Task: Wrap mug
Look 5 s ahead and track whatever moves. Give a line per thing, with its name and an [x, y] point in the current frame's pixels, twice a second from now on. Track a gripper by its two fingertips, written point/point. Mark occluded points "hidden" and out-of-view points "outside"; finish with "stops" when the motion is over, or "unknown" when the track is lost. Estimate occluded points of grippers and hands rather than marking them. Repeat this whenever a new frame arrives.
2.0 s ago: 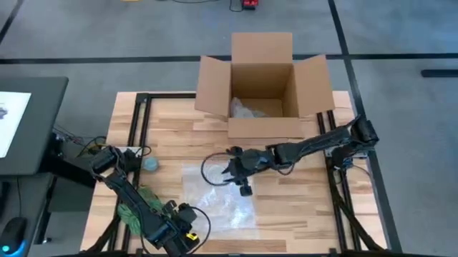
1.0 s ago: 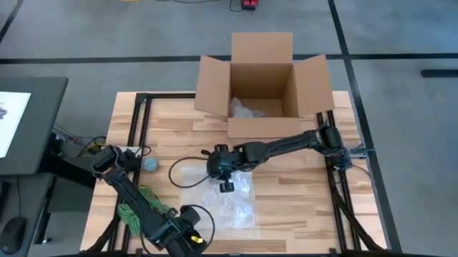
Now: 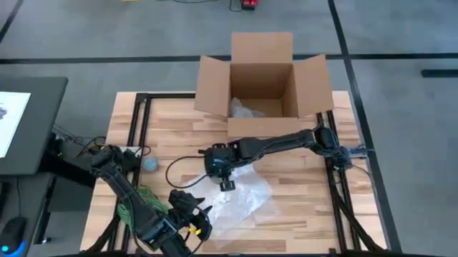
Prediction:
right gripper: [217, 173]/[218, 177] [216, 173]/[217, 177] [216, 173]/[217, 178] [217, 173]/[218, 178] [218, 173]/[219, 178] [219, 172]/[221, 178] [222, 170]/[224, 178] [221, 172]/[223, 177] [225, 167]/[227, 175] [225, 168]/[227, 176] [224, 172]/[227, 179]

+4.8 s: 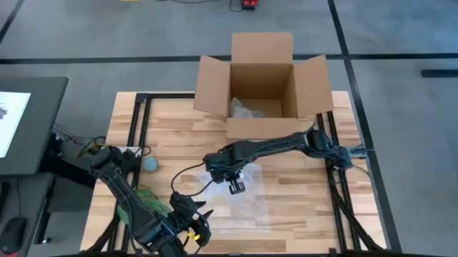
left gripper: [207, 202]/[214, 210] [208, 201]/[214, 209] [210, 204]/[217, 212] [213, 216]/[218, 224] [210, 230]/[214, 236] [207, 234]/[212, 241] [209, 231]/[214, 237] [213, 229]/[217, 234] [219, 228]/[220, 231] [224, 231]/[224, 233] [227, 232]/[228, 234]
right gripper: [223, 172]/[225, 178] [227, 171]/[230, 179] [245, 176]/[249, 186] [274, 197]/[278, 206] [276, 213]/[280, 224] [263, 215]/[267, 226] [257, 221]/[262, 229] [257, 221]/[260, 227] [259, 221]/[260, 223] [251, 206]/[252, 208] [247, 188]/[248, 191]

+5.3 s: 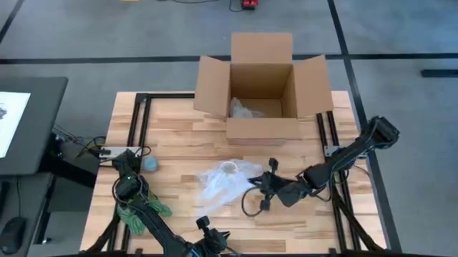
clear bubble wrap sheet: [226, 186] [226, 181] [227, 177] [229, 176] [231, 175] [232, 174] [233, 171] [233, 171] [235, 171] stops
left gripper: [229, 232]/[230, 234] [236, 212]/[238, 214] [232, 191]/[235, 192] [234, 175]/[236, 176] [239, 170]/[241, 171] [242, 167]/[244, 169] [243, 162]/[245, 163] [243, 161]/[245, 163] [244, 160]/[246, 162] [242, 159]/[248, 166] [243, 161]/[248, 166]
right gripper: [248, 179]/[248, 181] [249, 166]/[249, 168] [252, 161]/[252, 163] [253, 162]/[253, 165] [256, 166]/[255, 169] [265, 167]/[262, 178] [278, 182]/[277, 189] [283, 190]/[282, 197] [283, 194]/[283, 200] stops

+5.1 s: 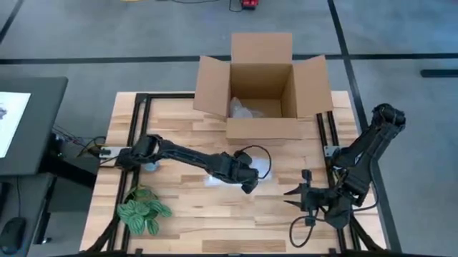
left gripper: [244, 161]/[248, 166] [243, 158]/[248, 165] [243, 158]/[249, 165] [246, 162]/[249, 166] [244, 160]/[249, 166] [241, 157]/[248, 166] [225, 160]/[231, 170] [230, 160]/[236, 169] [238, 162]/[241, 166] [238, 164]/[241, 168] [231, 166]/[235, 172]
right gripper: [283, 194]/[283, 201] [283, 195]/[283, 201] [283, 195]/[283, 201] [283, 195]/[283, 201] [283, 195]/[283, 201] [283, 195]/[283, 201] [283, 196]/[283, 202] [283, 196]/[283, 202] [282, 196]/[283, 202] [255, 177]/[254, 186] [246, 168]/[245, 178]

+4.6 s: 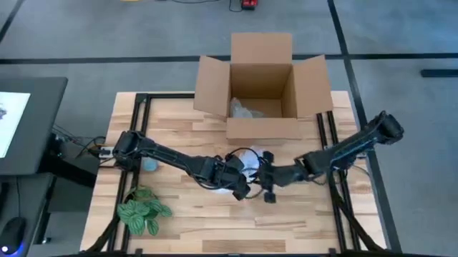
clear bubble wrap sheet: [240, 171] [239, 171] [238, 172] [242, 171] [243, 176] [245, 181] [248, 191] [248, 189] [244, 190] [240, 190] [238, 190]
left gripper: [238, 165]/[240, 168] [229, 166]/[234, 173] [219, 170]/[227, 180] [208, 183]/[217, 194] [210, 181]/[216, 191] [230, 187]/[233, 196] [233, 196]/[235, 201] [231, 191]/[233, 193] [231, 196]/[232, 198] [231, 200]/[232, 202] [229, 206]/[230, 208]
right gripper: [249, 173]/[248, 183] [245, 167]/[245, 177] [242, 163]/[243, 172] [246, 169]/[247, 172] [245, 173]/[246, 177] [251, 176]/[252, 180] [255, 185]/[255, 188] [257, 182]/[258, 186] [249, 181]/[250, 185] [241, 180]/[242, 185] [236, 180]/[236, 186]

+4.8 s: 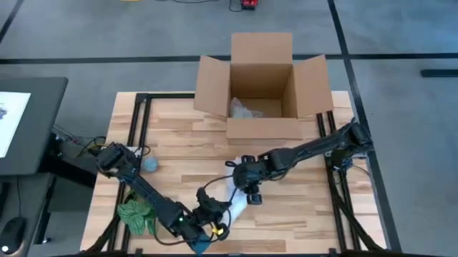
left gripper: [230, 203]/[232, 205] [227, 211]/[228, 213] [224, 218]/[225, 220] stops
right gripper: [236, 180]/[237, 184] [235, 181]/[236, 188] [235, 181]/[235, 191] [233, 183]/[233, 188] [234, 179]/[234, 187] [236, 179]/[236, 185] [236, 182]/[237, 188] [235, 186]/[236, 193] [234, 191]/[235, 197] [231, 192]/[232, 197] [237, 193]/[239, 200]

